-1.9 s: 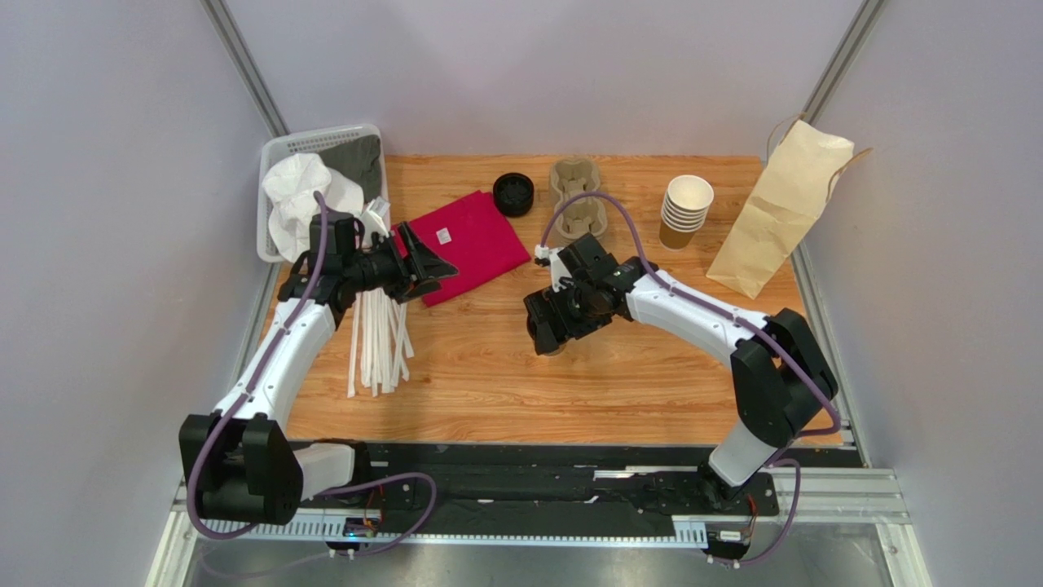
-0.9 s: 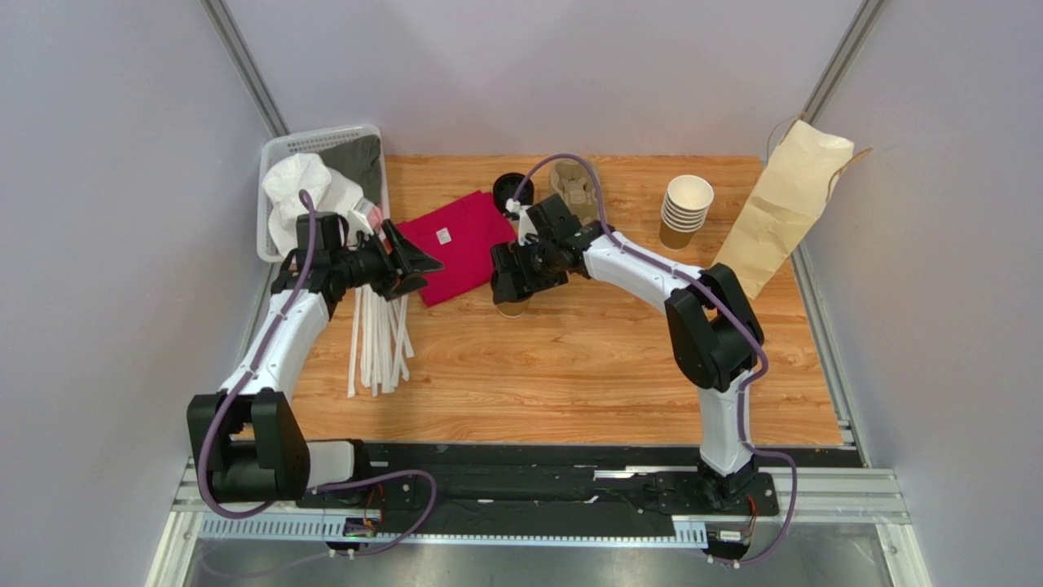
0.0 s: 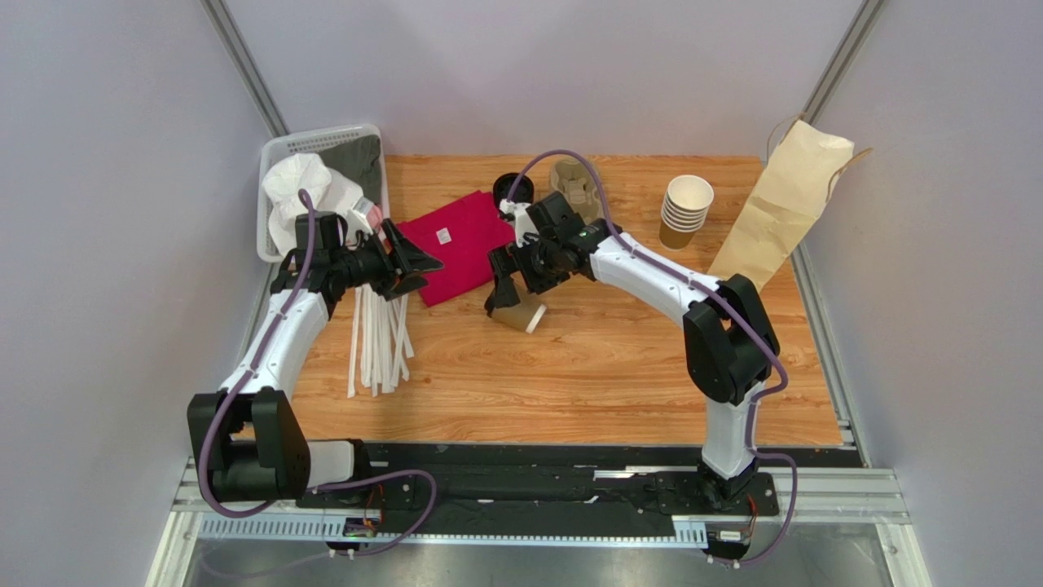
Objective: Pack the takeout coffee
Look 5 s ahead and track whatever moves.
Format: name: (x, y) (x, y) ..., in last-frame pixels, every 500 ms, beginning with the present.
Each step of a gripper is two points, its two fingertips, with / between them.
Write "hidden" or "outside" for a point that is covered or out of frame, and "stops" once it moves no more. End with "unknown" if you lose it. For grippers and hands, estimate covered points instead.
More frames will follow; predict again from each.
brown coffee cup with black lid: (515, 311) (513, 307) (517, 300) (534, 275) (535, 279) (530, 295) (527, 302) (525, 305) (523, 305) (515, 300) (486, 292)
robot's left gripper: (426, 281)/(441, 265) (426, 280)/(441, 264) (429, 276)/(442, 263) (428, 234)/(445, 233) (475, 253)/(491, 279) (497, 268)/(515, 291) (503, 271)/(523, 292) (506, 278)/(526, 298) (509, 283)/(527, 301) (493, 274)/(515, 292) (474, 266)/(499, 286)
robot's right gripper: (498, 304)/(533, 288) (505, 323)/(534, 296) (519, 326)/(534, 310) (542, 286)/(554, 259) (539, 323)/(544, 288) (537, 330)/(541, 294) (537, 337)/(540, 302) (539, 340)/(541, 306) (540, 347)/(544, 301) (541, 344)/(550, 288) (562, 349)/(576, 296)

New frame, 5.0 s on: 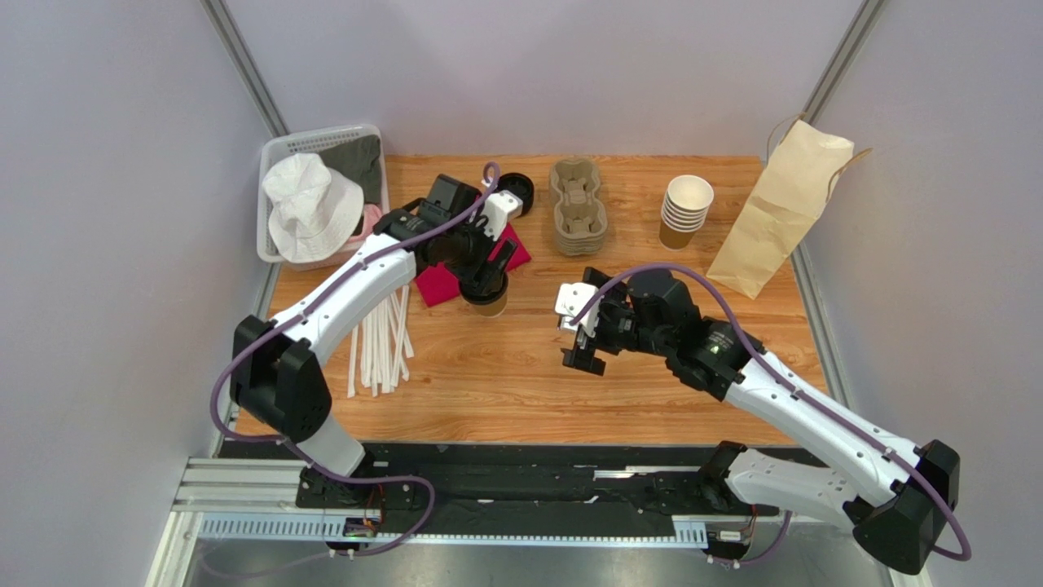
robot's left gripper: (474, 266)/(499, 286) (472, 276)/(496, 296) (467, 275)/(499, 301) (458, 238)/(493, 265) (406, 220)/(448, 247) (410, 240)/(450, 262) (427, 238)/(464, 254) stops
robot's right gripper: (562, 349)/(576, 296) (574, 346)/(593, 295) (574, 347)/(593, 296) (578, 322)/(604, 271) (675, 251)/(727, 223) (632, 203)/(656, 197) (595, 190)/(613, 184) (590, 195)/(603, 191) (594, 195)/(596, 194) (591, 190)/(591, 190) (598, 170)/(598, 170)

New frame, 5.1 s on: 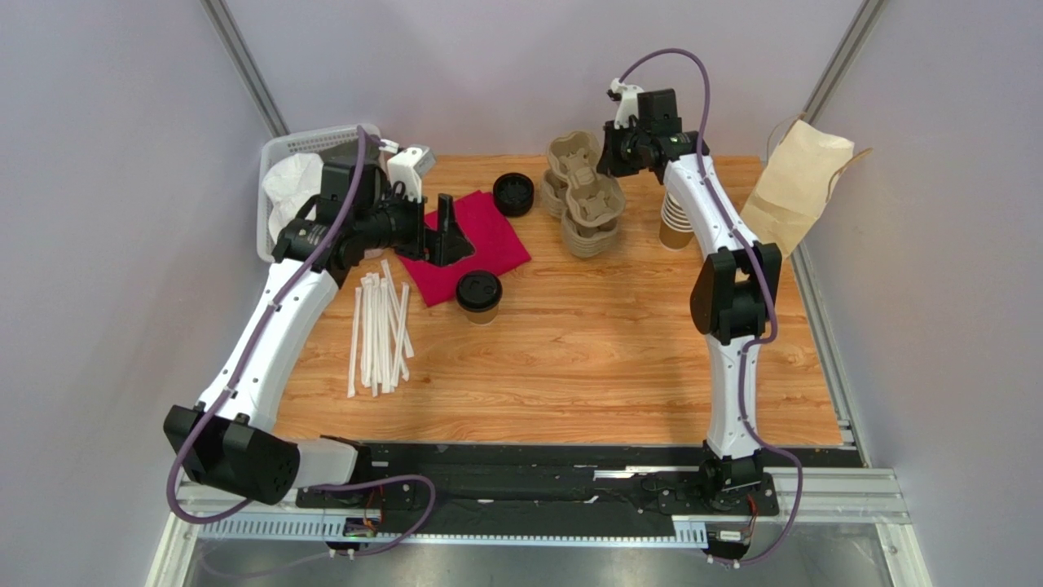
cardboard cup carrier: (585, 179) (583, 168) (578, 171) (572, 185) (570, 187) (567, 191) (565, 190) stops
nested cardboard cup carriers: (585, 184) (583, 173) (575, 175) (569, 188) (566, 190) (564, 194) (561, 193) stops
robot's left gripper: (438, 238)/(472, 248) (472, 210)/(498, 212) (496, 175)/(513, 171) (530, 187)/(545, 183) (534, 186)/(546, 181) stops
robot's right gripper: (602, 169)/(602, 169) (601, 160)/(602, 160) (592, 169)/(592, 169) (590, 180)/(590, 180) (583, 184)/(583, 184) (579, 187)/(579, 187) stops

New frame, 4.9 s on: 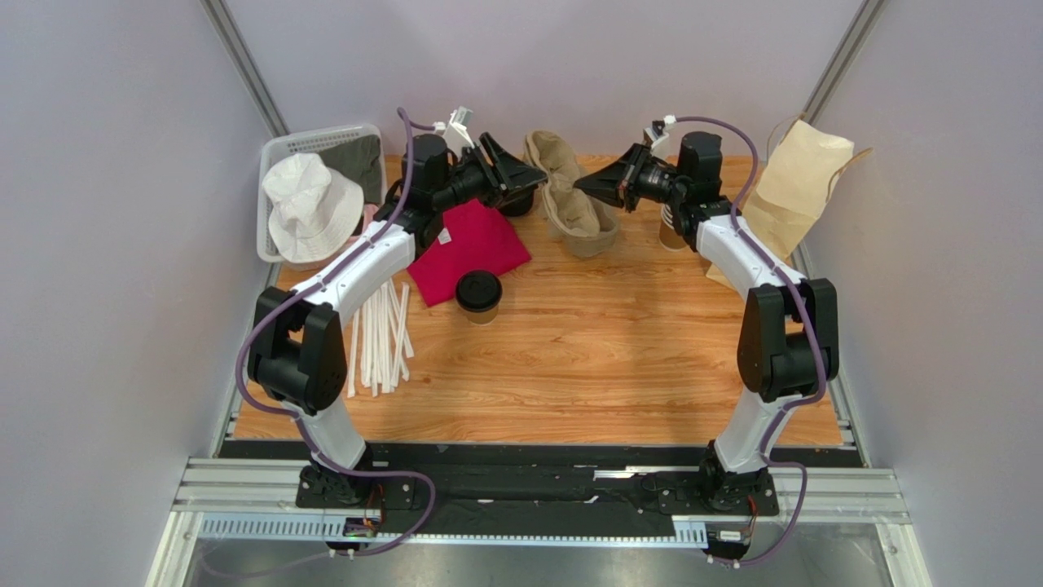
cardboard cup carrier: (561, 184) (561, 183) (560, 180) (559, 180) (562, 188) (567, 197) (572, 204) (576, 212) stops
nested cardboard cup carriers: (557, 187) (557, 186) (557, 184) (556, 183) (560, 191) (565, 200) (571, 207) (576, 214) stops
robot's left gripper: (538, 185)/(548, 176) (540, 186)/(547, 174) (539, 186)/(547, 174) (540, 187)/(547, 174) (536, 190)/(541, 185) (549, 197)/(549, 197) (555, 206)/(555, 206) (560, 210)/(560, 210) stops
robot's right gripper: (575, 182)/(575, 182) (574, 181)/(574, 181) (574, 180)/(574, 180) (572, 179)/(572, 179) (573, 184)/(573, 184) (577, 191)/(578, 192) (580, 189)/(589, 194) (588, 194)/(605, 194) (554, 223)/(571, 220) (556, 226)/(573, 225) (564, 225)/(569, 226)

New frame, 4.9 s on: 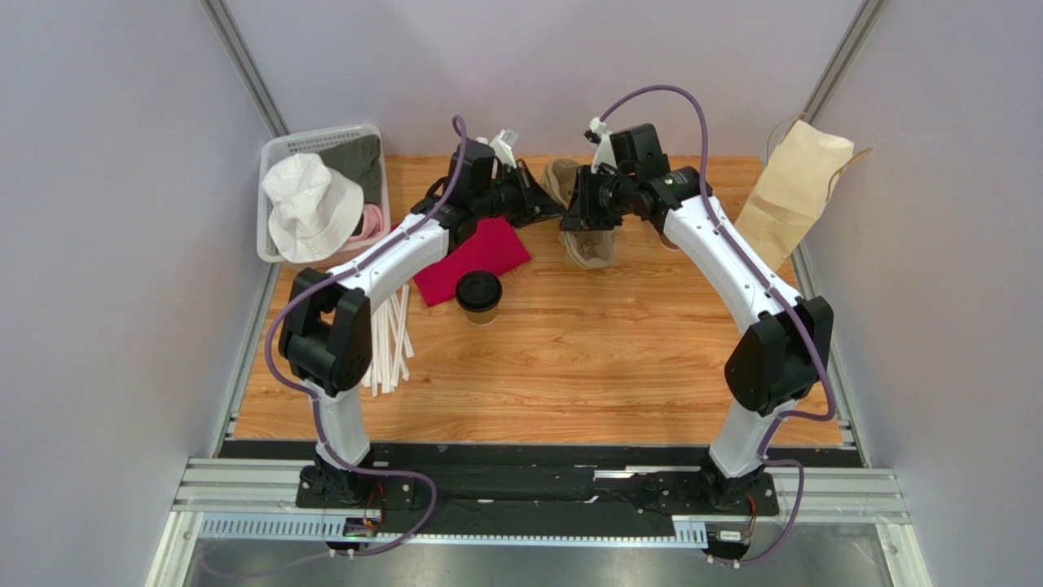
cardboard cup carrier: (580, 212) (579, 212) (604, 190) (647, 151) (647, 158) (646, 162) (625, 200) (527, 361) (477, 367) stops
nested cardboard cup carriers: (579, 214) (579, 214) (585, 204) (592, 187) (591, 193) (585, 201) stops
robot's left gripper: (566, 211)/(566, 211) (567, 211)/(567, 211) (564, 210)/(564, 210) (577, 177)/(577, 177) (576, 188)/(576, 188) (564, 202)/(572, 193) (527, 155)/(540, 143) (409, 172)/(434, 166) (373, 220)/(393, 207) (373, 228)/(397, 216) (371, 233)/(401, 238)
robot's right gripper: (564, 226)/(569, 226) (570, 221)/(574, 221) (595, 193)/(599, 193) (637, 170)/(641, 170) (638, 177)/(642, 176) (638, 180)/(642, 179) (621, 216)/(624, 213) (561, 384)/(560, 379) (496, 390)/(495, 384) (495, 382)/(495, 330) (747, 206)/(804, 168)

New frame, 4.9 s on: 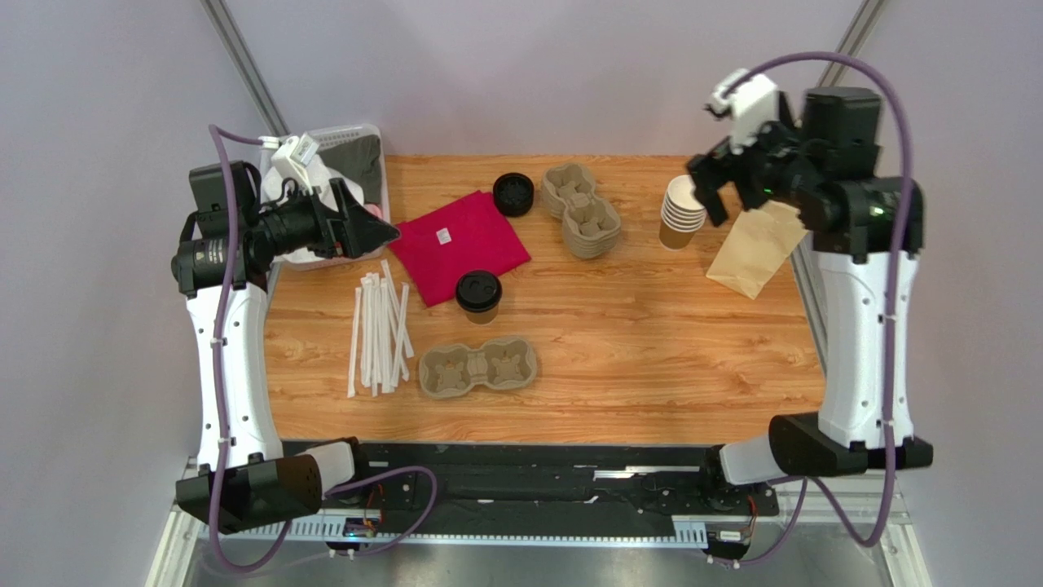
brown paper bag: (782, 207) (782, 207) (782, 207) (759, 234) (707, 289) (683, 316) stops
robot's left gripper: (369, 229)/(398, 231) (375, 248)/(406, 261) (377, 274)/(408, 296) (377, 264)/(406, 286) (378, 274)/(407, 299) (379, 296)/(408, 319) (376, 311)/(409, 323) (394, 332)/(420, 321) (387, 363)/(413, 343) (413, 373)/(436, 361) (429, 356)/(432, 355)
robot's right gripper: (694, 194)/(745, 154) (759, 230)/(804, 196) (751, 240)/(770, 219) (760, 224)/(760, 224) (664, 325)/(664, 325) (634, 346)/(650, 294) (703, 210)/(745, 165) (725, 216)/(748, 188) (719, 243)/(736, 218) stops

